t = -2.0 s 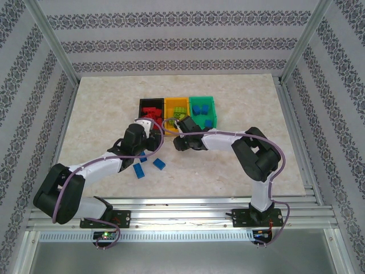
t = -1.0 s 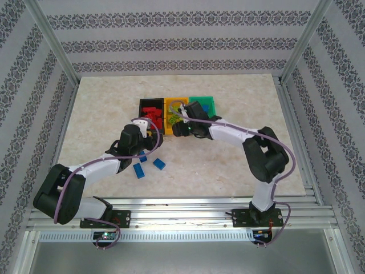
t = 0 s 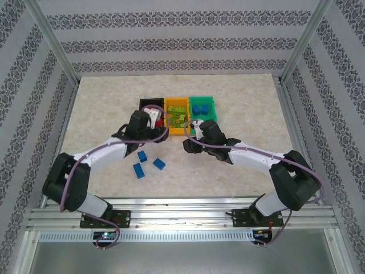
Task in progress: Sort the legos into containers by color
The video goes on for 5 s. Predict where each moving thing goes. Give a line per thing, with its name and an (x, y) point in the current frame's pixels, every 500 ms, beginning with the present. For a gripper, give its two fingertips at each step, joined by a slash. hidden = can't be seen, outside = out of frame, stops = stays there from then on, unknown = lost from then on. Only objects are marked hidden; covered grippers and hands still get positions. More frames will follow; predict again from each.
blue rectangular lego brick: (159, 164) (159, 164) (159, 164) (159, 164) (159, 164) hidden hidden (201, 119) (200, 115) stops
robot's left gripper: (156, 128)/(166, 131) (164, 141)/(173, 144) (159, 151)/(169, 156) (154, 158)/(165, 162) (156, 162)/(164, 166) (169, 150)/(177, 152) (190, 122)/(198, 124) (197, 109)/(208, 111) (174, 128)/(186, 132) (142, 147)/(156, 147) (134, 157)/(147, 156)
robot's right gripper: (185, 143)/(193, 140) (188, 141)/(196, 138) (189, 140)/(198, 137) (189, 140)/(198, 137) (189, 139)/(199, 137) (195, 137)/(204, 136) (209, 132)/(218, 133) (215, 129)/(224, 131) (211, 133)/(220, 134) (206, 136)/(215, 138) (204, 136)/(213, 138)

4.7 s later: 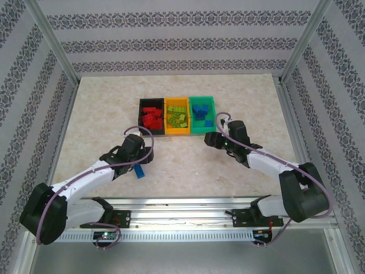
robot's left gripper: (136, 152)/(149, 151) (134, 157)/(147, 155) (141, 157)/(149, 156) (147, 153)/(153, 152) (151, 149)/(156, 149) (162, 144)/(167, 144) (186, 133)/(191, 133) (203, 110)/(208, 111) (191, 112)/(202, 114) (166, 135)/(178, 136) (142, 157)/(153, 158)
robot's right gripper: (206, 136)/(215, 138) (204, 136)/(213, 138) (203, 136)/(212, 137) (202, 136)/(211, 138) (202, 136)/(211, 137) (203, 134)/(212, 136) (211, 132)/(219, 135) (213, 131)/(222, 134) (213, 130)/(221, 134) (212, 131)/(219, 135) (210, 133)/(217, 137)

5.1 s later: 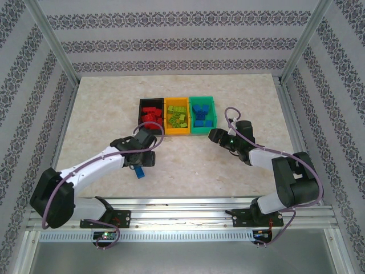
long blue lego brick: (139, 171) (139, 171) (139, 171) (143, 168) hidden hidden hidden (204, 116) stops
robot's left gripper: (139, 159)/(150, 160) (132, 172)/(142, 170) (137, 171)/(143, 171) (145, 166)/(150, 165) (163, 148)/(167, 147) (186, 116)/(190, 116) (195, 104)/(203, 104) (181, 120)/(192, 120) (152, 136)/(164, 136) (122, 134)/(137, 130) (96, 141)/(114, 133)
robot's right gripper: (209, 133)/(216, 137) (207, 134)/(214, 138) (207, 134)/(214, 138) (207, 135)/(214, 138) (206, 135)/(214, 138) (210, 132)/(217, 137) (211, 130)/(218, 135) (211, 130)/(218, 135) (210, 131)/(217, 136) (212, 129)/(220, 133) (226, 122)/(236, 126)

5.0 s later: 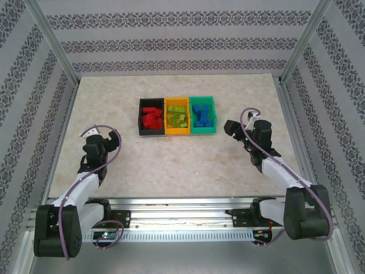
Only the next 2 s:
robot's left gripper: (95, 141)/(113, 132) (98, 137)/(117, 133) (103, 131)/(122, 129) (106, 127)/(125, 127) (106, 128)/(125, 127)
robot's right gripper: (227, 122)/(238, 126) (249, 121)/(266, 130) (240, 127)/(259, 129) (234, 127)/(253, 127) (234, 127)/(253, 127)

